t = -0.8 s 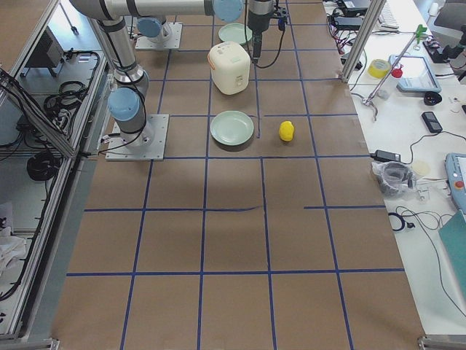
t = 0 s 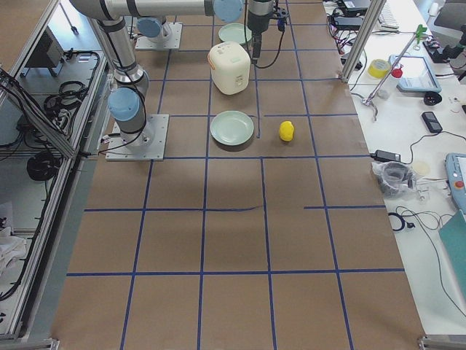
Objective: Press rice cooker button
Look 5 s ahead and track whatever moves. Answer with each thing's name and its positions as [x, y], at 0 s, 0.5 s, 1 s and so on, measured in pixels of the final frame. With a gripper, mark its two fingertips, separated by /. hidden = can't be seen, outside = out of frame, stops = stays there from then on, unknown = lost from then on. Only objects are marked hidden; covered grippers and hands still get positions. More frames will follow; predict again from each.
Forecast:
black robot gripper: [254, 63]/[256, 63] [253, 64]/[255, 64] [253, 66]/[255, 66] [253, 67]/[254, 67] [252, 64]/[254, 64] [252, 61]/[253, 61] [249, 57]/[251, 57] [245, 52]/[247, 52] [242, 54]/[243, 54] [239, 57]/[241, 57] [237, 59]/[238, 59]

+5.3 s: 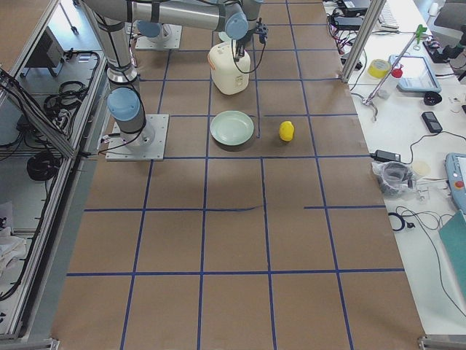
cream rice cooker lid: [228, 54] [228, 54] [228, 54] [227, 49] [225, 41] [223, 32] [222, 30] stops
black robot gripper: [236, 61]/[237, 61] [236, 61]/[237, 61] [236, 61]/[237, 61] [240, 58]/[241, 58] [247, 53]/[248, 53] [253, 48]/[255, 48] [255, 52]/[256, 52] [255, 58]/[256, 58] [255, 64]/[256, 64] stops

